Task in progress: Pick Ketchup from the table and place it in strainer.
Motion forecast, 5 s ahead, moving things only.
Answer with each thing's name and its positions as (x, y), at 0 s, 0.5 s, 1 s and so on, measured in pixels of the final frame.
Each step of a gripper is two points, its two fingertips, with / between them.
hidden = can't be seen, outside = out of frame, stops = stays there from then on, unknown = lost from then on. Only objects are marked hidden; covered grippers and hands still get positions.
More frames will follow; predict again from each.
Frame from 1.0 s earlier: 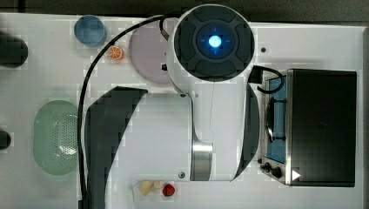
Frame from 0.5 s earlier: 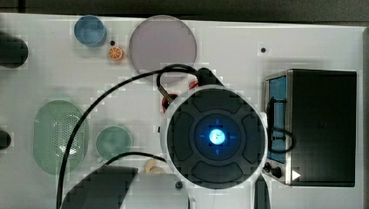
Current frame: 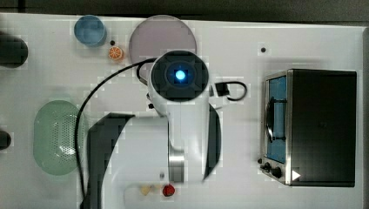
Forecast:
red ketchup bottle: hidden hidden hidden (172, 122) (170, 118) (166, 113) (143, 105) (91, 129) (75, 136) (69, 136) (64, 136)
gripper: (190, 123)/(161, 105) (189, 115)/(161, 112) (187, 108)/(161, 111) (183, 120)/(160, 123) (182, 122)/(166, 124) (179, 116)/(161, 119) (157, 106)/(135, 109) (96, 132)/(74, 133) (54, 148)/(31, 147) (61, 150)/(32, 146) (84, 148)/(56, 141)

